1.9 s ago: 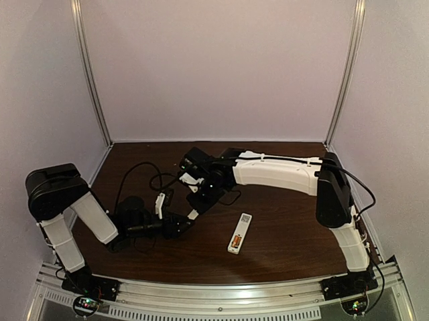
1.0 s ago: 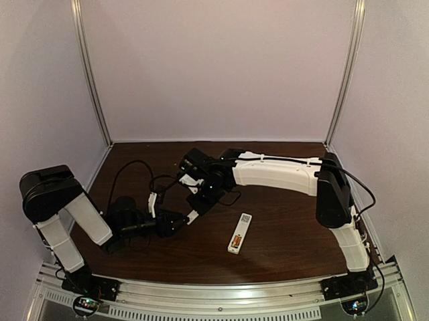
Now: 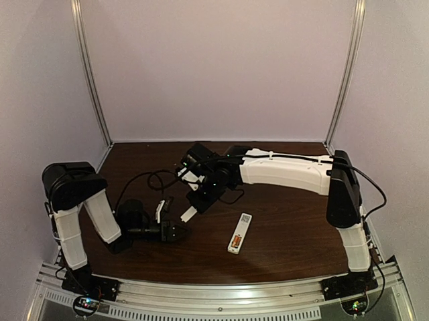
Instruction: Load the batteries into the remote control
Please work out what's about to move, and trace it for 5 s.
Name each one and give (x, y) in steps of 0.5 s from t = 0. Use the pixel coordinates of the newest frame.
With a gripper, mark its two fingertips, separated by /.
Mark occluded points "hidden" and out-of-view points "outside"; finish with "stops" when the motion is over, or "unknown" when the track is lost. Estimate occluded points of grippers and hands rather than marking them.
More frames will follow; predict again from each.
white battery cover: (189, 214) (190, 216) (189, 217) (188, 217) (181, 186) (182, 169) (184, 172) (188, 170) (213, 163) (222, 175) (221, 194)
left gripper: (187, 233)/(185, 229) (190, 231)/(188, 228) (194, 228)/(192, 225) (194, 224)/(192, 222) (188, 194)/(187, 192) (191, 180)/(190, 178) (195, 183)/(193, 181) (191, 188)/(190, 165) (189, 173)/(183, 156) (195, 166)/(190, 160) (205, 168)/(203, 166)
right gripper: (192, 206)/(198, 213) (192, 207)/(199, 214) (191, 209)/(199, 216) (189, 209)/(199, 214) (226, 151)/(229, 155) (222, 144)/(215, 155) (196, 160)/(192, 171) (190, 164)/(188, 169) (213, 159)/(211, 162) (220, 174)/(221, 175) (217, 196)/(221, 194)

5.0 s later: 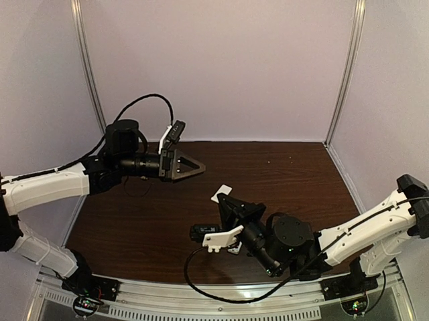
white battery cover: (221, 194) (220, 196) (219, 198) (220, 198) (220, 198) (201, 171) (186, 163) (180, 164) (176, 167) (176, 169) (184, 177)
left gripper: (205, 169)/(204, 167) (214, 178)/(212, 174) (222, 189)/(220, 181) (223, 190)/(222, 185) (224, 187)/(223, 184) (204, 161)/(204, 159) (188, 153)/(188, 151) (182, 155)/(182, 153) (178, 159)/(178, 157) (179, 160)/(179, 158) (188, 167)/(189, 165)
right gripper: (217, 195)/(221, 193) (216, 198)/(220, 195) (214, 200)/(219, 197) (214, 200)/(219, 198) (216, 207)/(220, 193) (220, 211)/(226, 186) (228, 227)/(245, 215) (232, 239)/(252, 243) (232, 238)/(246, 242) (234, 232)/(239, 242) (225, 209)/(224, 218)

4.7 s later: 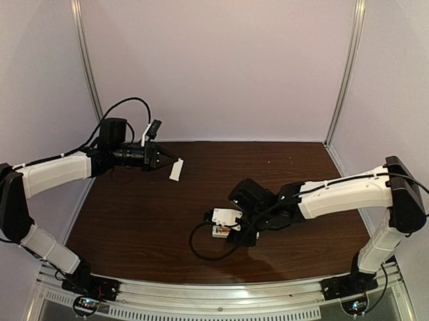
white battery cover: (176, 170) (188, 180) (197, 190) (198, 194) (202, 188) (210, 175) (210, 170) (210, 170) (209, 173) (207, 189) (208, 205)
left gripper: (179, 160)/(179, 159) (193, 170)/(193, 168) (203, 180)/(204, 178) (205, 185)/(207, 181) (202, 184)/(201, 173) (202, 182)/(193, 163) (208, 188)/(200, 172) (208, 184)/(202, 172) (207, 184)/(202, 176) (203, 198)/(199, 191) (203, 213)/(200, 207)
right gripper: (235, 229)/(237, 241) (220, 199)/(218, 207) (207, 183)/(205, 188) (204, 186)/(204, 190) (209, 182)/(209, 185) (218, 171)/(217, 174) (217, 167)/(217, 171) (217, 167)/(217, 171) (222, 170)/(222, 173) (247, 181)/(247, 185) (259, 218)/(257, 223)

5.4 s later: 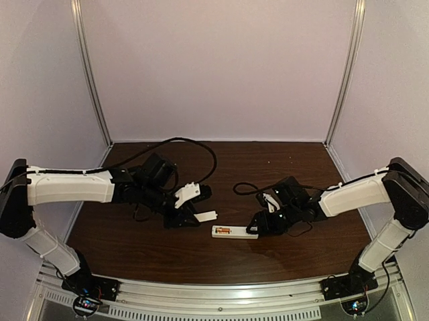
white remote control: (235, 232) (223, 230) (223, 229) (223, 229) (223, 229) (223, 229) hidden hidden hidden hidden hidden
white battery cover: (205, 217) (202, 228) (202, 254) (202, 257) (202, 257) (202, 257) hidden hidden (201, 256) stops
left gripper: (200, 225)/(197, 218) (198, 235)/(194, 229) (199, 237)/(196, 230) (193, 244)/(192, 227) (181, 215)/(173, 196) (163, 178)/(146, 164) (162, 176)/(143, 163) (163, 178)/(143, 164) (166, 180)/(145, 167) stops
right gripper: (249, 225)/(247, 231) (235, 220)/(233, 225) (231, 193)/(231, 196) (236, 207)/(235, 211) (217, 229)/(220, 235) (198, 253)/(209, 263) (194, 258)/(207, 269) (194, 256)/(208, 266) (196, 250)/(210, 258) (194, 252)/(208, 260) (193, 253)/(207, 261)

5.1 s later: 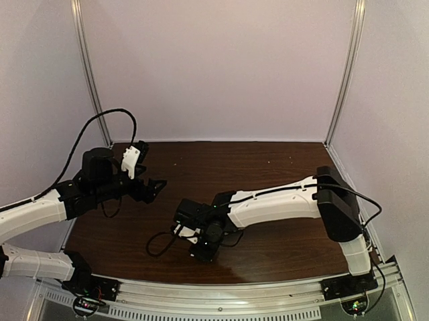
white battery cover: (202, 256) hidden hidden (210, 223) (207, 231) (206, 242) (207, 242) (204, 231) (206, 221) stops
right gripper: (194, 253)/(208, 261) (199, 255)/(208, 262) (204, 242)/(209, 251) (211, 221)/(212, 230) (209, 228)/(210, 237) (207, 238)/(209, 247) (207, 238)/(208, 247) (205, 227)/(205, 235) (207, 218)/(206, 225) stops

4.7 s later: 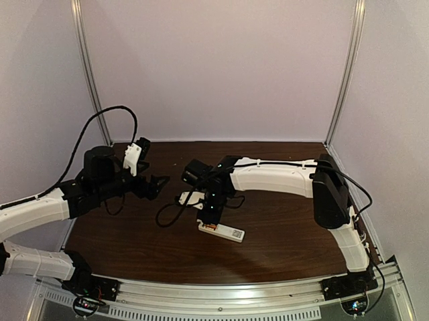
left gripper: (170, 178)/(149, 165) (170, 177)/(149, 165) (170, 177)/(149, 163) (170, 177)/(149, 163) (170, 177)/(149, 163) (170, 177)/(149, 163) (169, 175)/(148, 163) (173, 180)/(162, 173) (181, 193)/(178, 190) (194, 208)/(193, 206) (206, 215)/(206, 213)
right gripper: (208, 217)/(208, 224) (208, 216)/(207, 223) (208, 219)/(208, 226) (208, 221)/(208, 228) (208, 222)/(208, 229) (208, 222)/(207, 229) (205, 220)/(205, 230) (210, 213)/(220, 225) (220, 219)/(239, 230) (223, 227)/(236, 238) (228, 228)/(231, 239)

